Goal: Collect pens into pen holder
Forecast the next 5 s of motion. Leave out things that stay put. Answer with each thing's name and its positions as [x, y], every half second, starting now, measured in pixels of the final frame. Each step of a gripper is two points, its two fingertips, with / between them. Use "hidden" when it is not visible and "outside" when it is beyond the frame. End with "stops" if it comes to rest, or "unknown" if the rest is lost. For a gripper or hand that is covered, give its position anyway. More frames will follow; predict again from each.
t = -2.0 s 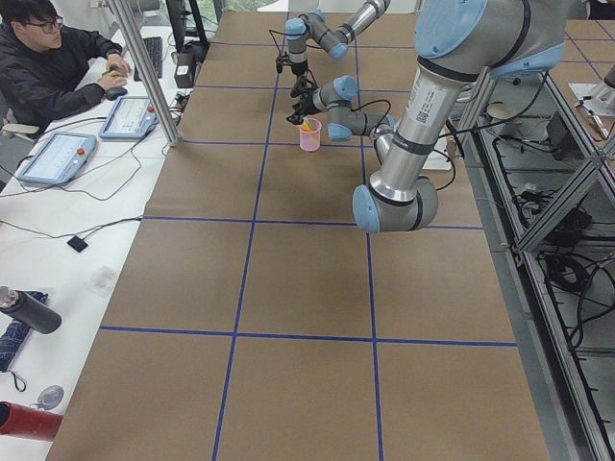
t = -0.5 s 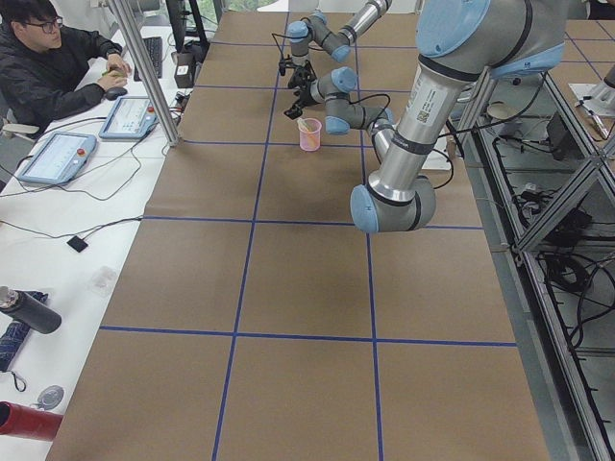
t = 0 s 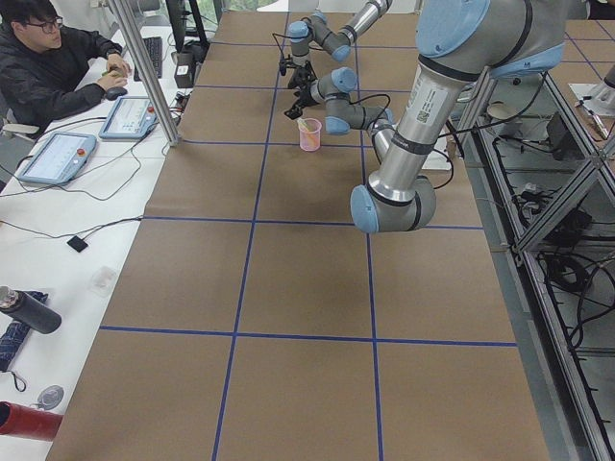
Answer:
purple highlighter pen: hidden hidden hidden hidden [293, 74] [289, 76] [284, 79] [285, 86] [293, 99] [302, 111] [306, 125]
robot's left gripper: [286, 114]/[295, 96] [286, 114]/[294, 97] [286, 113]/[294, 97] [277, 115]/[285, 99] [263, 141]/[274, 123] [253, 173]/[264, 154] [244, 190]/[257, 170] [242, 193]/[255, 172] [242, 196]/[254, 176] stops
robot's right gripper: [308, 101]/[308, 95] [308, 100]/[308, 96] [308, 99]/[308, 97] [305, 94]/[305, 92] [290, 82]/[291, 81] [271, 66]/[271, 65] [267, 69]/[266, 68] [275, 81]/[274, 80] [288, 98]/[286, 97] [296, 108]/[295, 107] [298, 112]/[297, 110]

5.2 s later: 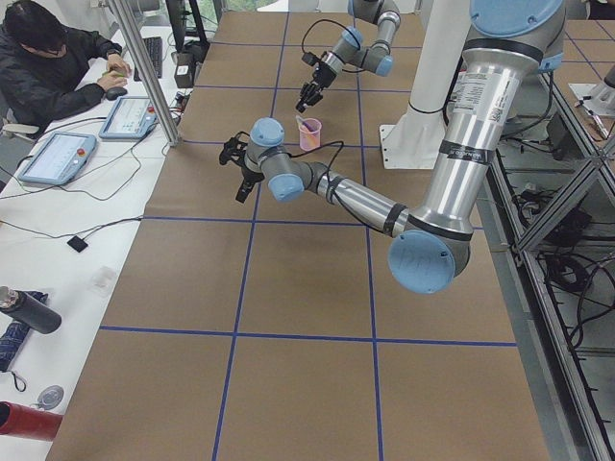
robot's left gripper: [242, 200]/[254, 180] [240, 200]/[252, 180] [223, 211]/[238, 189] [218, 250]/[232, 225] [217, 311]/[231, 279] [240, 341]/[252, 307] [244, 335]/[253, 300] stops
robot's right gripper: [299, 112]/[297, 110] [304, 109]/[297, 103] [295, 84]/[289, 77] [285, 45]/[284, 37] [287, 17]/[287, 8] [299, 9]/[299, 0] [307, 10]/[307, 2] [307, 13]/[308, 7] stops

